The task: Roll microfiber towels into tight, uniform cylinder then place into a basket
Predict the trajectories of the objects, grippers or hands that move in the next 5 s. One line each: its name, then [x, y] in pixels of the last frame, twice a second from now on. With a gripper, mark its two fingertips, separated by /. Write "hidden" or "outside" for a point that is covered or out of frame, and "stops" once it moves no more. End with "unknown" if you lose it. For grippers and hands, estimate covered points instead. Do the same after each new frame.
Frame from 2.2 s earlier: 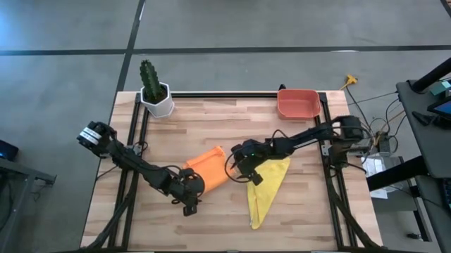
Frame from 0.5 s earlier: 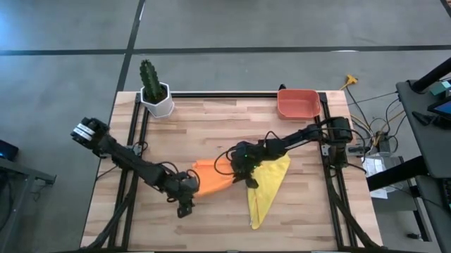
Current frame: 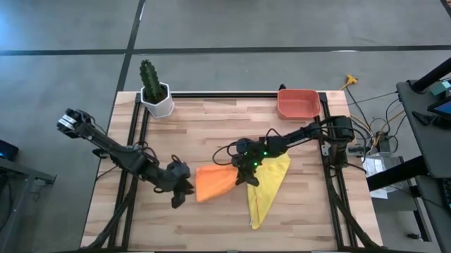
robot's left gripper: [193, 188]/[194, 192] [205, 172]/[207, 176] [214, 181]/[215, 185] [208, 190]/[209, 193] [207, 192]/[208, 196] [207, 194]/[208, 198] [207, 194]/[208, 197] [205, 186]/[206, 194] [200, 194]/[199, 207] [205, 183]/[208, 195] [210, 187]/[214, 198]
robot's right gripper: [236, 184]/[236, 184] [236, 186]/[236, 186] [235, 184]/[235, 183] [234, 178]/[234, 177] [236, 175]/[236, 174] [231, 167]/[231, 167] [232, 168]/[232, 167] stops

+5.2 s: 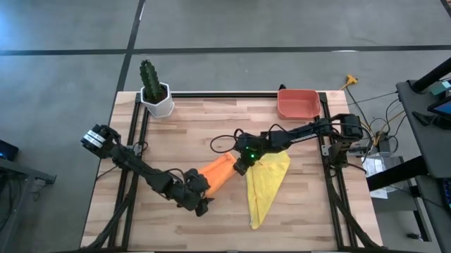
robot's left gripper: [210, 187]/[214, 198] [209, 187]/[213, 198] [206, 185]/[210, 193] [206, 194]/[206, 194] [206, 196]/[206, 196] [201, 195]/[201, 195] [199, 189]/[199, 189] [200, 184]/[200, 184] [202, 189]/[202, 189] [200, 191]/[200, 191] [191, 198]/[192, 200]
robot's right gripper: [235, 169]/[235, 169] [235, 169]/[235, 169] [235, 169]/[235, 169] [235, 169]/[235, 169] [237, 176]/[237, 176] [238, 179]/[238, 178] [237, 173]/[237, 172] [236, 165]/[236, 165] [235, 167]/[235, 166] [230, 168]/[230, 168] [231, 171]/[231, 171]

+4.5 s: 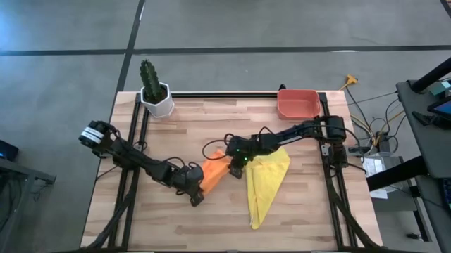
orange microfiber towel: [214, 172] [210, 176] [209, 179] [209, 179] [209, 180] [210, 182] [210, 185] [211, 187] stops
robot's left gripper: [200, 191]/[200, 191] [191, 198]/[192, 200] [184, 199]/[185, 202] [203, 186]/[204, 190] [205, 188]/[205, 192] [201, 193]/[202, 196] [200, 196]/[201, 199] [199, 198]/[200, 202] [199, 199]/[199, 202] stops
robot's right gripper: [230, 168]/[230, 168] [231, 171]/[231, 171] [231, 175]/[231, 175] [231, 176]/[231, 176] [227, 178]/[227, 178] [228, 182]/[230, 181] [227, 177]/[228, 172] [234, 186]/[231, 180] [233, 198]/[232, 198] [223, 189]/[223, 189] [227, 187]/[227, 187]

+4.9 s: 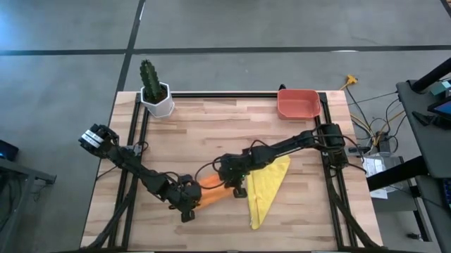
robot's left gripper: [199, 202]/[199, 205] [199, 202]/[199, 206] [199, 202]/[199, 206] [199, 203]/[199, 207] [198, 204]/[198, 208] [194, 204]/[194, 208] [197, 200]/[196, 204] [197, 195]/[191, 209] [195, 198]/[188, 211] [194, 196]/[191, 209] [193, 199]/[193, 205]
robot's right gripper: [225, 187]/[225, 187] [223, 170]/[223, 170] [225, 195]/[225, 195] [221, 189]/[221, 189] [221, 189]/[221, 189] [223, 191]/[223, 189] [224, 193]/[225, 188] stops

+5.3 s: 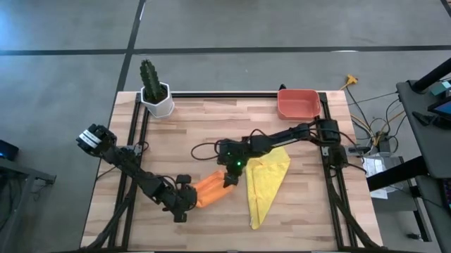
orange microfiber towel: [211, 189] [213, 189] [213, 190] [212, 190] [212, 190] [210, 192] [211, 197] [213, 203] [214, 204] [213, 200] [211, 197]
robot's left gripper: [193, 202]/[192, 204] [195, 200]/[195, 200] [199, 200]/[199, 200] [201, 200]/[201, 200] [200, 201]/[200, 202] [198, 204]/[198, 204] [191, 204]/[190, 209] [189, 203]/[189, 210] [190, 202]/[189, 209] [197, 201]/[195, 209] [200, 203]/[199, 211]
robot's right gripper: [224, 187]/[225, 185] [233, 188]/[229, 183] [236, 197]/[230, 189] [229, 192]/[224, 184] [227, 192]/[222, 184] [223, 188]/[223, 187] [226, 198]/[226, 198] [233, 203]/[233, 202] [231, 207]/[231, 207] [227, 198]/[227, 198] [224, 198]/[224, 198]

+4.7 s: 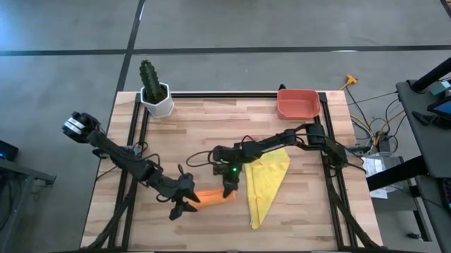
robot's left gripper: [199, 203]/[198, 211] [203, 197]/[202, 205] [201, 193]/[202, 200] [201, 192]/[203, 199] [200, 201]/[200, 201] [200, 201]/[200, 202] [202, 201]/[202, 202] [204, 200]/[204, 201] [205, 197]/[205, 198] [204, 197]/[204, 198] [202, 199]/[202, 200]
robot's right gripper: [225, 198]/[225, 198] [224, 198]/[224, 198] [224, 198]/[224, 198] [223, 197]/[223, 196] [223, 195]/[223, 190] [220, 194]/[218, 186] [219, 196]/[217, 187] [220, 198]/[219, 189] [221, 205]/[220, 196] [221, 203]/[221, 199] [222, 202]/[222, 202]

